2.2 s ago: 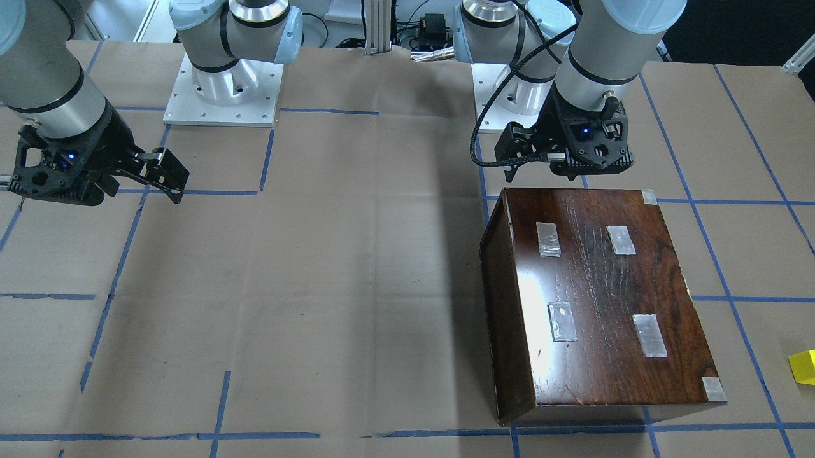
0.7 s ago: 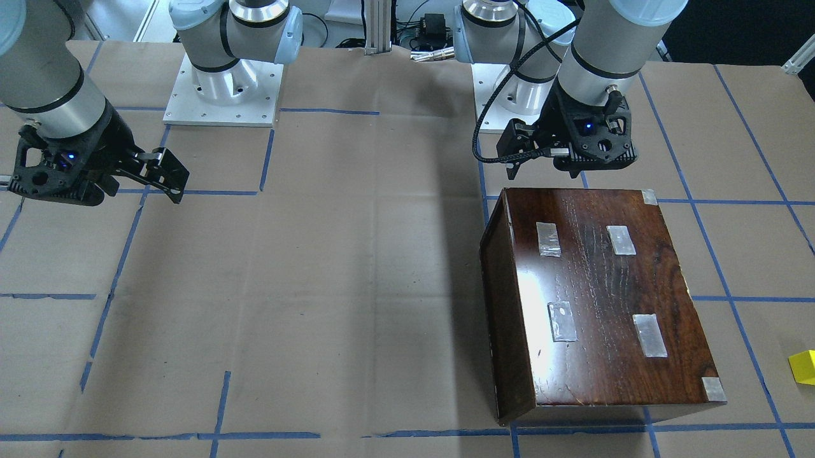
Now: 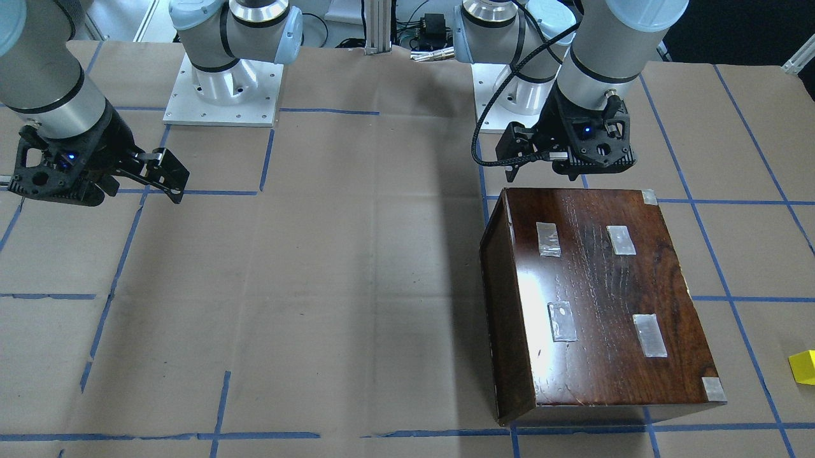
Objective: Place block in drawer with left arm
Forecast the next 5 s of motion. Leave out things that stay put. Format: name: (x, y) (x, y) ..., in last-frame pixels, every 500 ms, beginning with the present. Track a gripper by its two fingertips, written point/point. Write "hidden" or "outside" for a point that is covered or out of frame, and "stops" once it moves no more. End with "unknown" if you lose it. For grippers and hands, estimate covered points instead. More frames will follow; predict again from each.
robot's left gripper: (566, 177)/(511, 178) (566, 173)/(511, 174) (608, 179)/(554, 184) (690, 197)/(638, 202) (740, 234)/(690, 233) (743, 269)/(700, 263) (727, 288)/(691, 282) (719, 297)/(685, 291) (713, 302)/(680, 296) stops

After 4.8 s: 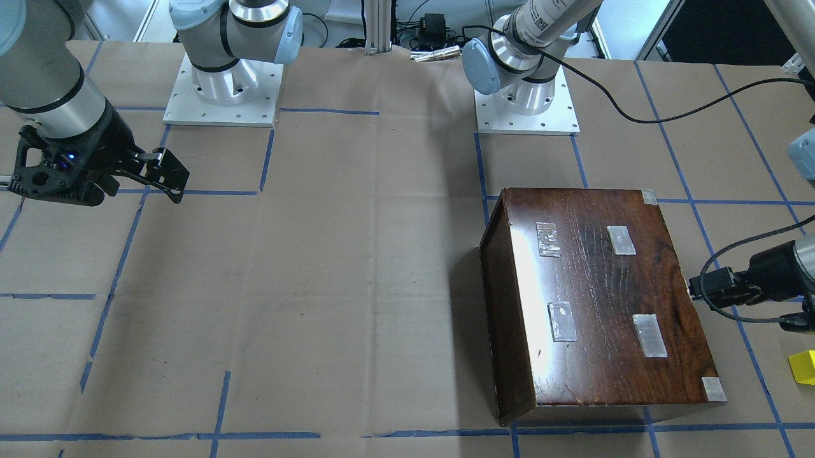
light wooden drawer: hidden (616, 304) (632, 304) (649, 303) (666, 303) (682, 304) (692, 305) stops
robot's left gripper: (706, 305)/(675, 299) (721, 303)/(686, 298) (747, 300)/(708, 297) (763, 302)/(724, 300) (777, 300)/(738, 299) (793, 300)/(752, 297) (804, 298)/(763, 295) outside/(776, 294) outside/(812, 327) outside/(810, 369) outside/(793, 372)

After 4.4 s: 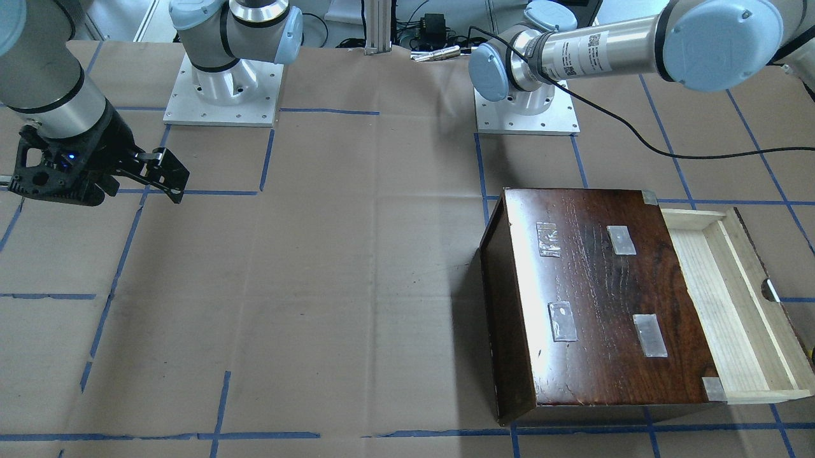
robot's left gripper: outside/(812, 365) outside/(795, 373) outside/(791, 371) outside outside (763, 280)/(734, 277) (714, 285)/(688, 283) (707, 290)/(682, 288) (714, 294)/(684, 292) (743, 292)/(703, 289) (755, 265)/(697, 262)

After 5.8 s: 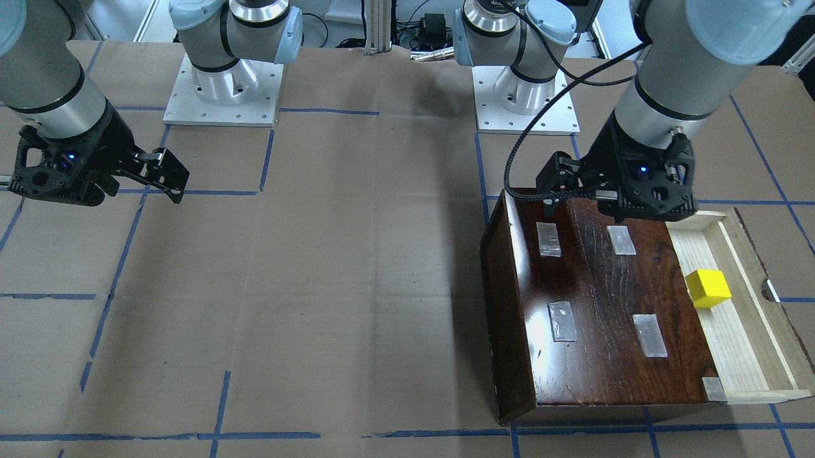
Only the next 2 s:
robot's left gripper: (612, 218)/(550, 212) (577, 197)/(518, 192) stops

